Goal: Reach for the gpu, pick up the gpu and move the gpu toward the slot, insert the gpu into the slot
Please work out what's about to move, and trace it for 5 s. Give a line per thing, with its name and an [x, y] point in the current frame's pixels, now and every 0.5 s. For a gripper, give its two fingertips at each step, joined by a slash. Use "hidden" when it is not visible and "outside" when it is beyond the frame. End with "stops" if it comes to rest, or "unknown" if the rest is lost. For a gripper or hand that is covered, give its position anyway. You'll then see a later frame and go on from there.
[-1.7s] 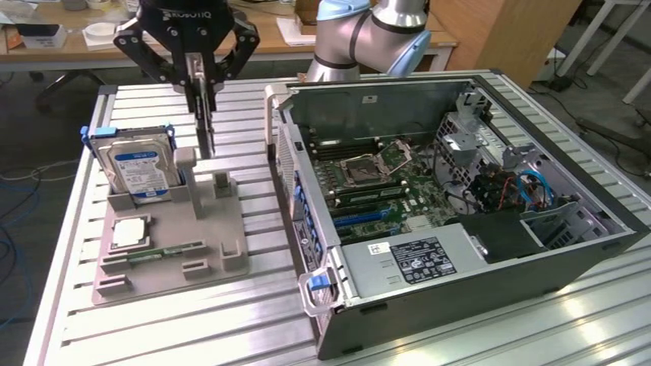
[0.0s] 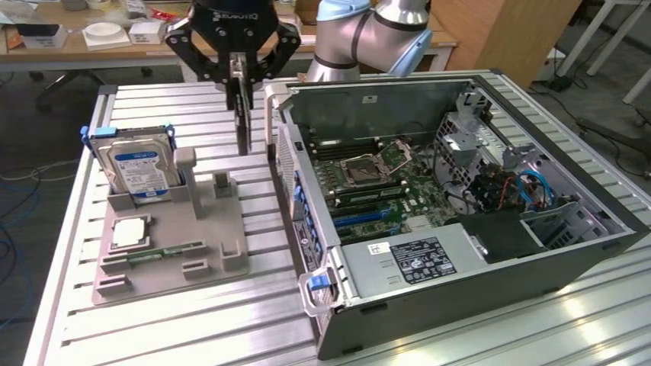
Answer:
graphics card: [241, 109] [254, 108] [266, 107] [278, 107] [288, 107] [298, 107] [308, 106] [318, 106] [329, 104] [339, 104] [348, 103]
gripper: [248, 108]/[233, 109] [258, 107]/[244, 108] [271, 106]/[257, 107] [281, 108]/[268, 109] [290, 107]/[277, 108] [300, 107]/[286, 107] [308, 106]/[296, 107] [319, 105]/[306, 106] [330, 104]/[317, 105] [338, 104]/[326, 104] [348, 103]/[335, 103]

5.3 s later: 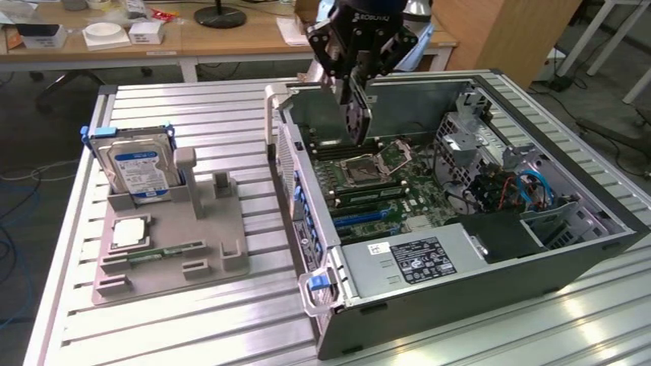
graphics card: [354, 103] [365, 102] [376, 101] [386, 100] [396, 99] [405, 98] [415, 96] [421, 96] stops
gripper: [353, 102]/[341, 103] [363, 102]/[351, 102] [373, 101]/[361, 101] [388, 100]/[377, 100] [397, 99]/[386, 100] [407, 99]/[397, 99] [419, 98]/[408, 98] [426, 97]/[416, 98] stops

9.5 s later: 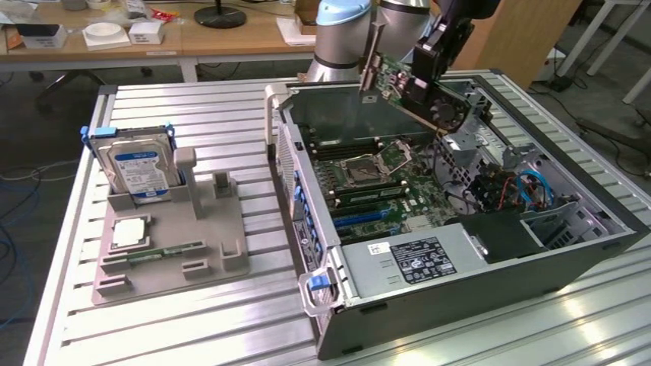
graphics card: [414, 91] [413, 92] [413, 93] [412, 93] [412, 94] [414, 95] [416, 97] [417, 98] [415, 100] [414, 104] [413, 108]
gripper: [421, 97]/[416, 102] [421, 97]/[417, 102] [421, 98]/[417, 103] [420, 97]/[417, 103] [420, 97]/[417, 103] [424, 99]/[424, 106] [424, 99]/[425, 106] [423, 101]/[425, 108] [421, 103]/[424, 110] [420, 105]/[424, 113] [419, 108]/[423, 116]

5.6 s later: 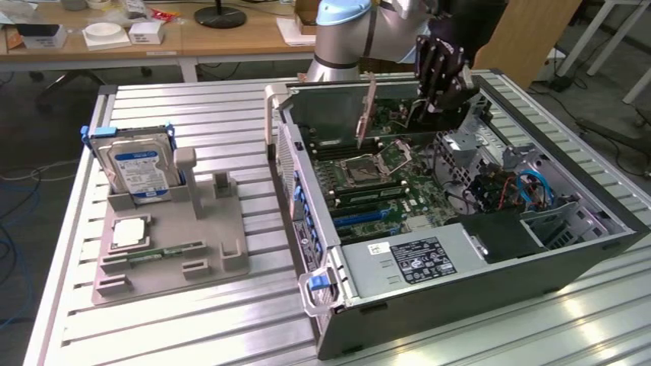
graphics card: [413, 116] [411, 120] [410, 124] [407, 126] [404, 128] [402, 130] [398, 132] [395, 134] [394, 137] [391, 140] [386, 143]
gripper: [419, 116]/[424, 123] [417, 120]/[422, 127] [417, 124]/[421, 131] [412, 127]/[416, 134] [411, 128]/[415, 135] [409, 129]/[414, 137] [404, 131]/[408, 139] [401, 133]/[406, 141] [402, 137]/[407, 145] [395, 140]/[400, 147] [391, 142]/[395, 150]

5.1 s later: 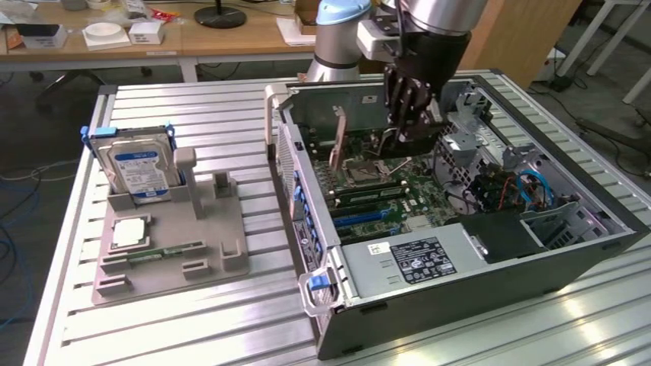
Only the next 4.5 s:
graphics card: [384, 143] [386, 147] [383, 150] [381, 153] [379, 157] [376, 160] [373, 163] [373, 167] [373, 171] [372, 174]
gripper: [391, 143]/[396, 151] [393, 147]/[397, 155] [389, 149]/[394, 157] [388, 153]/[392, 161] [386, 157]/[391, 165] [383, 161]/[387, 169] [381, 164]/[385, 172] [381, 167]/[385, 176] [381, 170]/[385, 179] [380, 173]/[384, 181]

